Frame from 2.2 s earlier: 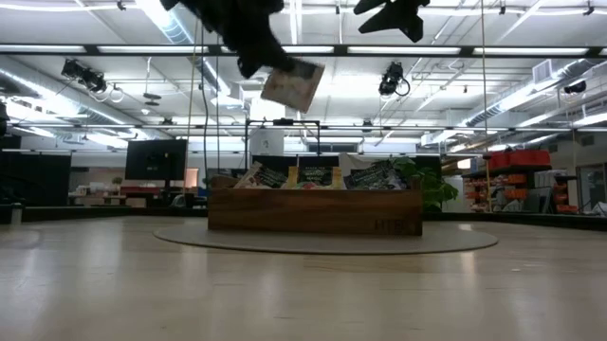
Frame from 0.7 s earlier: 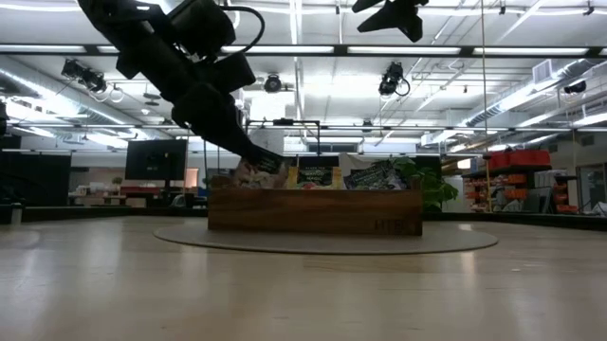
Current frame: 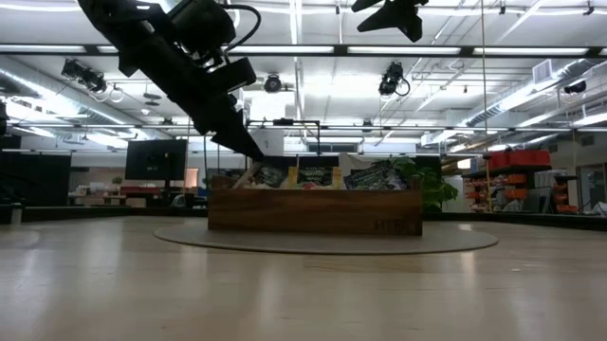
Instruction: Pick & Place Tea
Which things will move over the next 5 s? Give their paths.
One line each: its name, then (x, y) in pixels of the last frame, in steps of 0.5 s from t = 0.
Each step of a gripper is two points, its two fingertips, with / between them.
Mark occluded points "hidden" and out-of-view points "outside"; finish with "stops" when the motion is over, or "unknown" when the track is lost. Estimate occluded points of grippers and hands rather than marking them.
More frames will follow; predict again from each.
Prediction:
robot's left gripper: (261, 156)/(262, 157) (273, 119)/(280, 115) (281, 133)/(298, 124) (275, 193)/(298, 189) (268, 212)/(295, 207) (274, 224)/(302, 216) (276, 223)/(282, 223) (275, 224)/(276, 224) (282, 190)/(282, 190) (278, 188)/(288, 186) (267, 219)/(298, 215)
robot's right gripper: (353, 10)/(358, 29) (353, 11)/(358, 30) (351, 8)/(356, 27) outside/(357, 16) stops

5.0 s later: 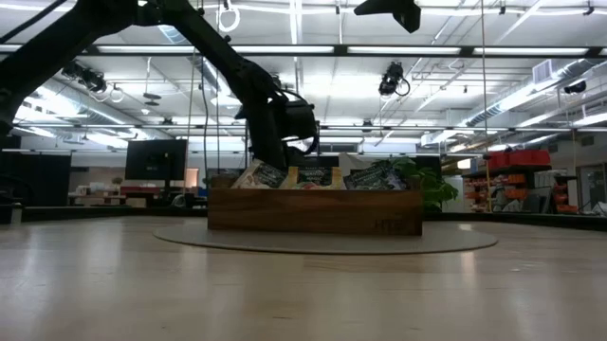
pink and black tea packet: hidden hidden hidden hidden (292, 142) (304, 73) (315, 5) hidden hidden hidden hidden
robot's left gripper: (267, 219)/(298, 215) (268, 220)/(294, 219) (267, 230)/(282, 230) (276, 206)/(280, 206) (287, 162)/(289, 162) (311, 53)/(312, 52) outside outside outside stops
robot's right gripper: outside/(355, 13) outside/(355, 13) outside/(355, 13) outside/(356, 14) outside/(357, 18) (350, 13)/(360, 28) outside/(352, 3) outside outside outside outside

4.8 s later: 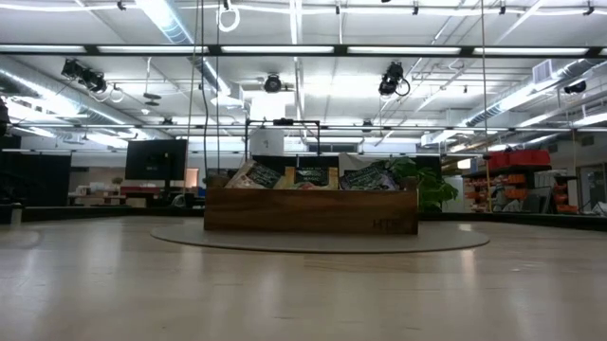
pink and black tea packet: hidden hidden hidden (341, 10) (330, 38) (326, 41) (324, 42) (322, 42) (321, 41) hidden hidden
robot's left gripper: outside outside outside outside (317, 17)/outside (339, 47)/(343, 25) (344, 36)/(346, 25) (344, 32)/(344, 32) (341, 30)/(341, 30) outside outside
robot's right gripper: outside outside outside (358, 10)/(358, 10) (343, 59)/(343, 59) (341, 53)/(341, 53) (341, 54)/(341, 54) (341, 54)/(341, 54) (342, 35)/(343, 47) outside/(353, 5) outside

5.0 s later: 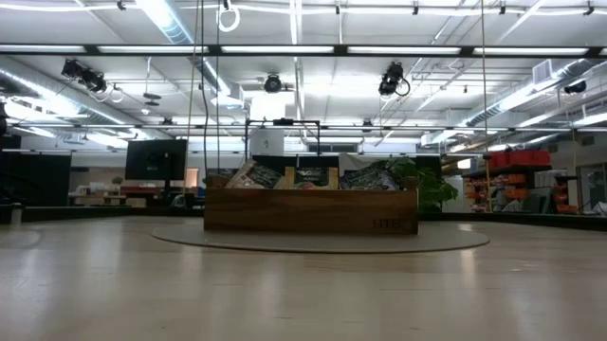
pink and black tea packet: hidden hidden hidden hidden hidden hidden (315, 1) (315, 5) (313, 15) (309, 21) (282, 60)
robot's left gripper: outside outside outside outside outside outside outside outside (301, 16)/outside (300, 8)/(300, 7) (275, 44)/(275, 44)
robot's right gripper: outside outside outside outside outside outside outside outside (318, 2)/(318, 2) (320, 8)/(320, 8) outside/(321, 12)

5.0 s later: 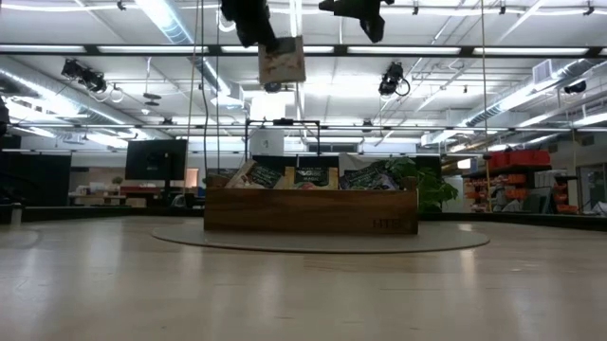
pink and black tea packet: (282, 60) (265, 118) (250, 164) (247, 179) (251, 182) (259, 176) (256, 182) stops
robot's left gripper: (275, 44)/(275, 44) (262, 99)/(262, 99) (247, 145)/(247, 145) (248, 155)/(248, 155) (246, 175)/(245, 175) (265, 154)/(264, 153) (262, 156)/(260, 156) (279, 126)/(286, 123) (285, 144)/(294, 142) (281, 193)/(292, 189) (280, 212)/(292, 209)
robot's right gripper: outside/(321, 12) outside/(324, 13) outside/(325, 13) outside/(325, 13) outside/(325, 14) outside/(325, 15) outside/(325, 15) outside/(326, 15) outside outside outside

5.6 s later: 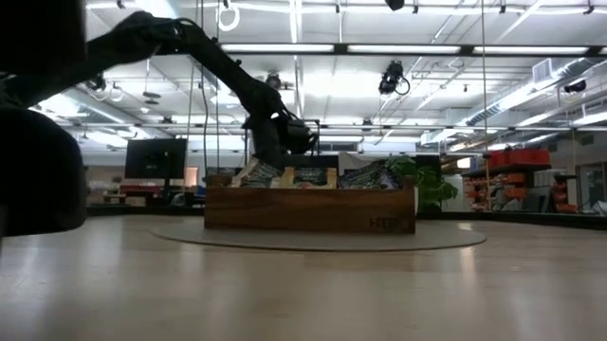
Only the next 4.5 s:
robot's left gripper: (278, 220)/(285, 215) (293, 200)/(296, 198) (308, 194)/(326, 190) (307, 212)/(330, 206) (306, 219)/(330, 212) (315, 219)/(332, 215) (317, 219)/(332, 216) (318, 218)/(332, 213) (332, 208)/(333, 208) (296, 191)/(302, 189)

